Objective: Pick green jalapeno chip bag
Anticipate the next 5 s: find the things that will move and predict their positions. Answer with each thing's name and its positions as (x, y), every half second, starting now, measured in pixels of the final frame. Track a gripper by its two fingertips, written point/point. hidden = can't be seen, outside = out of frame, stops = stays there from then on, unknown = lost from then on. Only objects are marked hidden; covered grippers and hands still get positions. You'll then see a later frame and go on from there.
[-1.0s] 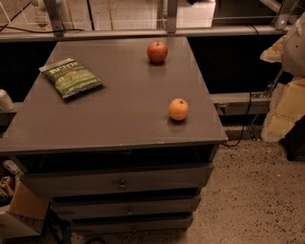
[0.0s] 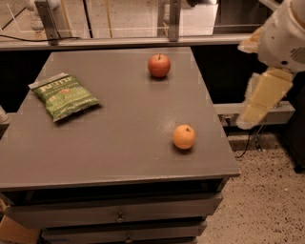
robot gripper with yellow fingers: (244, 125)/(240, 48) (192, 109)/(186, 33) (174, 103)/(167, 27) (161, 105)/(160, 34) (134, 102)/(142, 37) (110, 103)/(119, 44) (92, 106)/(103, 53) (81, 111)/(92, 62) (74, 116)/(86, 70) (75, 112)/(82, 81) (76, 106)/(78, 89)

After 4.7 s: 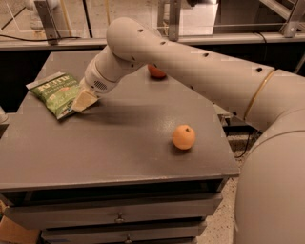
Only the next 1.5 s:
green jalapeno chip bag: (62, 95) (63, 93) (71, 89) (76, 76)
robot gripper with yellow fingers: (75, 108)/(79, 86) (76, 105)/(77, 90) (77, 98)/(78, 90) (80, 76)/(81, 70)

